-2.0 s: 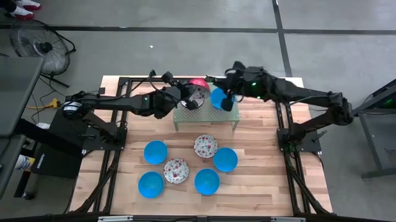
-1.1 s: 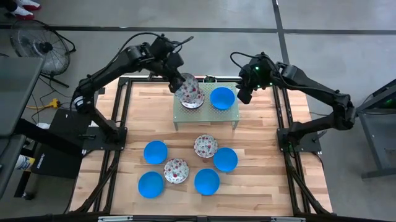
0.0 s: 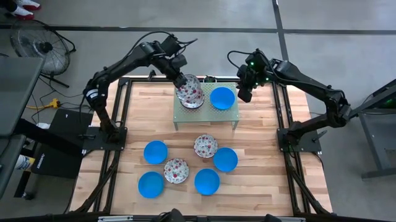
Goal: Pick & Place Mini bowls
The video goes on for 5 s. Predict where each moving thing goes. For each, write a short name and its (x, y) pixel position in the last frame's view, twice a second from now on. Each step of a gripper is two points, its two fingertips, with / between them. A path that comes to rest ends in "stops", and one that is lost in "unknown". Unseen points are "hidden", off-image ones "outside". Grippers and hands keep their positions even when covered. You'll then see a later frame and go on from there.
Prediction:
robot's left gripper: (185, 83)/(185, 83) (186, 85)/(186, 86) (186, 85)/(186, 86) (185, 86)/(185, 86) (186, 88)/(186, 88) (183, 91)/(183, 91) (185, 87)/(186, 88) (185, 88)/(187, 90) (184, 88)/(188, 90) (187, 83)/(190, 86) (184, 77)/(186, 82)

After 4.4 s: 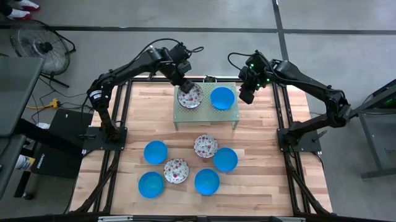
robot's left gripper: (186, 86)/(189, 89) (184, 76)/(187, 80) (185, 79)/(187, 85) (182, 70)/(183, 76) (174, 82)/(175, 88) (165, 117)/(165, 123) (152, 130)/(153, 135) (148, 142)/(149, 147) (146, 145)/(149, 149) (148, 147)/(148, 147) (149, 139)/(149, 139)
robot's right gripper: (239, 90)/(241, 87) (240, 90)/(241, 88) (243, 84)/(244, 81) (250, 75)/(251, 73) (248, 76)/(250, 74) (251, 79)/(253, 77) (250, 83)/(252, 81) (252, 86)/(253, 84) stops

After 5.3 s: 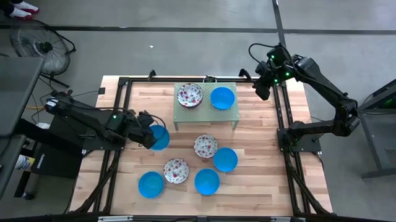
blue bowl: (157, 138) (175, 123) (192, 109) (206, 92) (206, 72) (206, 70) (207, 70) (209, 69) (210, 70) (212, 72) (218, 77)
robot's left gripper: (150, 127)/(150, 127) (164, 114)/(164, 114) (182, 98)/(182, 98) (197, 82)/(197, 82) (195, 64)/(195, 64) (196, 61)/(196, 61) (197, 62)/(197, 62) (197, 63)/(197, 63) (197, 63)/(197, 63) (200, 64)/(203, 70) (195, 52)/(201, 62)
robot's right gripper: (252, 87)/(253, 84) (248, 87)/(249, 85) (248, 86)/(250, 84) (244, 84)/(245, 82) (232, 75)/(233, 71) (221, 78)/(224, 70) (212, 76)/(218, 65) (216, 69)/(220, 62) (220, 64)/(220, 64) (219, 64)/(219, 64) (225, 64)/(225, 64)

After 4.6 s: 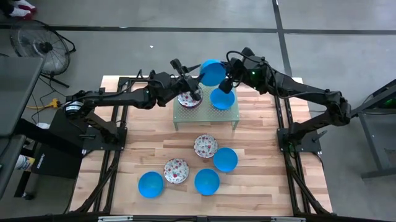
blue bowl: (213, 73) (220, 78) (226, 82) (226, 82) (224, 80) (224, 80) (225, 84) (226, 86) stops
robot's left gripper: (200, 63)/(204, 70) (191, 49)/(197, 59) (174, 58)/(177, 69) (165, 71)/(168, 81) (164, 82)/(167, 90) (163, 86)/(166, 93) (162, 84)/(166, 91) (166, 95)/(169, 102) (161, 95)/(165, 101) stops
robot's right gripper: (219, 65)/(219, 65) (230, 64)/(230, 64) (234, 76)/(234, 76) (231, 77)/(231, 77) (230, 75)/(230, 75) (229, 74)/(229, 74) (228, 76)/(228, 76) (230, 79)/(230, 79) stops

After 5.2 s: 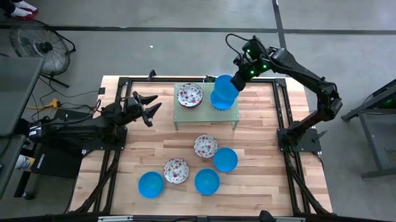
blue bowl: (227, 88) (227, 88) (227, 90) (228, 92) (229, 93) (229, 94) (224, 95) (221, 94) (220, 93) (222, 95) (224, 97)
robot's right gripper: (230, 81)/(230, 81) (230, 82)/(230, 82) (231, 86)/(231, 86) (231, 87)/(231, 87) (232, 88)/(232, 88) (234, 89)/(234, 89) (227, 90)/(227, 90) (223, 84)/(223, 84) (228, 88)/(228, 88) (228, 90)/(228, 90) (227, 92)/(229, 90)

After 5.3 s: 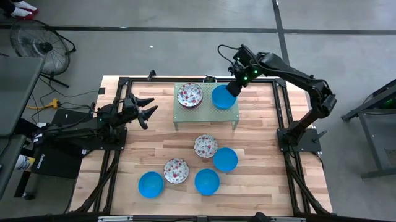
robot's left gripper: (155, 99)/(158, 106) (154, 99)/(158, 106) (154, 98)/(158, 105) (156, 101)/(158, 108) (148, 102)/(149, 110) (152, 110)/(152, 119) (154, 115)/(154, 125) (155, 118)/(155, 127) (155, 121)/(155, 130) stops
robot's right gripper: (228, 91)/(230, 88) (231, 89)/(231, 88) (234, 95)/(234, 95) (240, 98)/(240, 98) (238, 105)/(238, 105) (241, 120)/(241, 120) (244, 138)/(244, 138) (241, 158)/(241, 158) (235, 156)/(239, 154) (235, 156)/(239, 154) (234, 159)/(237, 158)

